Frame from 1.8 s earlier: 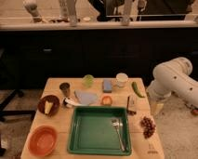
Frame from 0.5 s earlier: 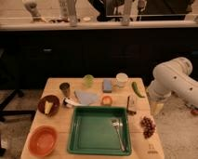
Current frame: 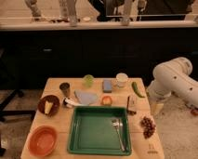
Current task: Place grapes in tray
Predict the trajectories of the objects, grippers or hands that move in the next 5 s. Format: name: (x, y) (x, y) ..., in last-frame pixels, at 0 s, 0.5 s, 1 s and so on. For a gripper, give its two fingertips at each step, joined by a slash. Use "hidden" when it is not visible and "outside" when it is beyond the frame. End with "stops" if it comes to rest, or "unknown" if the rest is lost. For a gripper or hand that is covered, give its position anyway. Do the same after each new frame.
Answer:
robot's right gripper: (152, 114)/(147, 92) (152, 114)/(147, 92) (152, 114)/(147, 92) (152, 114)/(147, 92) (153, 115)/(147, 94) (151, 118)/(147, 97) (148, 120)/(145, 99) (147, 122)/(145, 102) (147, 124)/(144, 104) (147, 126)/(144, 107) (147, 127)/(144, 109)

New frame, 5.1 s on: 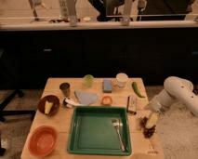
bunch of dark red grapes: (148, 127) (147, 127) (147, 127) (147, 127) (147, 127) (147, 127) (147, 127) (149, 129) (152, 132) stops
robot's right gripper: (147, 127)/(144, 109) (149, 129)/(144, 111) (149, 130)/(144, 113) (150, 132)/(145, 114) (149, 132)/(144, 115) (150, 133)/(144, 117) (150, 134)/(144, 118) (148, 131)/(145, 121) (147, 126)/(146, 125) (146, 126)/(146, 125) (148, 122)/(147, 120)

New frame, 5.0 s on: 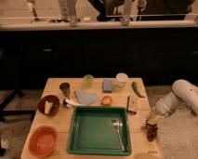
bunch of dark red grapes: (151, 131) (149, 127) (147, 117) (149, 112) (149, 110) (143, 112) (137, 115) (135, 117) (134, 117) (131, 118) (122, 122)
robot's right gripper: (148, 122)/(147, 120) (151, 116)/(150, 115) (151, 111)/(151, 109) (153, 106)/(153, 104) (153, 102)/(153, 101) (148, 103)/(148, 101) (141, 106)/(141, 104) (137, 109)/(137, 107) (137, 109)/(136, 107) (134, 111)/(133, 109) (121, 115)/(120, 113)

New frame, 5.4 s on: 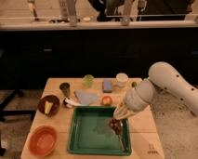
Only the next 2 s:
bunch of dark red grapes: (115, 125) (112, 127) (105, 129) (100, 130) (95, 132)
robot's right gripper: (117, 117)/(116, 116) (113, 119)/(113, 117) (107, 121)/(107, 120) (98, 124)/(97, 122) (99, 129)/(94, 119)

